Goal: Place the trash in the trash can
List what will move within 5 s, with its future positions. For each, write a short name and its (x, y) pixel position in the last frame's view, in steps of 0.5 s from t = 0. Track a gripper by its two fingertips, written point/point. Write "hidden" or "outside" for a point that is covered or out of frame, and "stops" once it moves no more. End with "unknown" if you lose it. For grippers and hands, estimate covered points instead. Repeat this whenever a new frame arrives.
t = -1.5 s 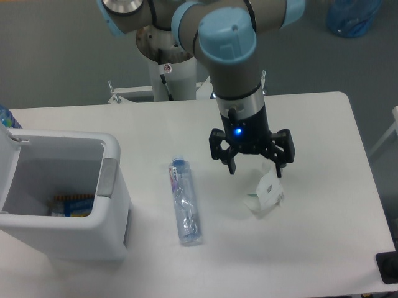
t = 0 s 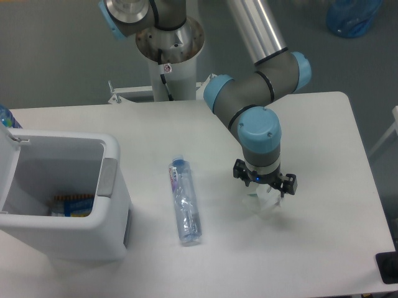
white crumpled wrapper: (266, 194) (266, 197) (260, 206) (253, 216) (222, 222) (141, 210) (79, 198) (61, 190) (68, 194) (77, 202) (82, 205)
gripper: (284, 194)/(250, 184) (270, 191)/(267, 190) (271, 188)/(271, 188) (268, 200)/(268, 200) (243, 206)/(243, 206) (159, 188)/(159, 188) (96, 179)/(96, 179) (70, 168)/(70, 168) (98, 174)/(48, 161) (135, 176)/(83, 166) (182, 194)/(135, 192)

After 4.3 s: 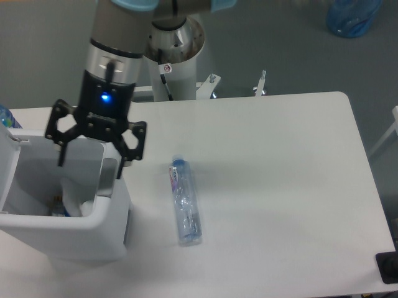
white crumpled wrapper: (76, 201) (80, 204) stops
gripper: (117, 175)/(65, 164) (165, 188)/(116, 182) (206, 204)/(162, 204) (222, 213)/(182, 216) (223, 213)/(186, 217) (219, 217)/(184, 221) (213, 223)/(178, 227) (209, 229)/(175, 232) (209, 230)/(176, 233) (210, 231)/(178, 234) (207, 231)/(182, 234)

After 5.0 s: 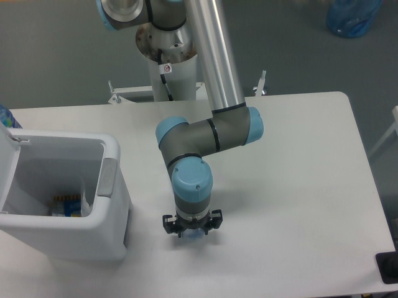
clear plastic bottle: (188, 201) (188, 200) (189, 201) (192, 204) (218, 211) (215, 207) (191, 194) (166, 182) (123, 180) (76, 183) (81, 194)
gripper: (207, 231)/(182, 234) (205, 231)/(183, 233) (203, 231)/(184, 233) (209, 234)/(190, 235) (248, 249)/(222, 251) (258, 241)/(228, 244) (234, 215)/(202, 217) (201, 206)/(168, 205) (144, 216)/(110, 212) (83, 223)/(47, 217) (68, 231)/(5, 217)

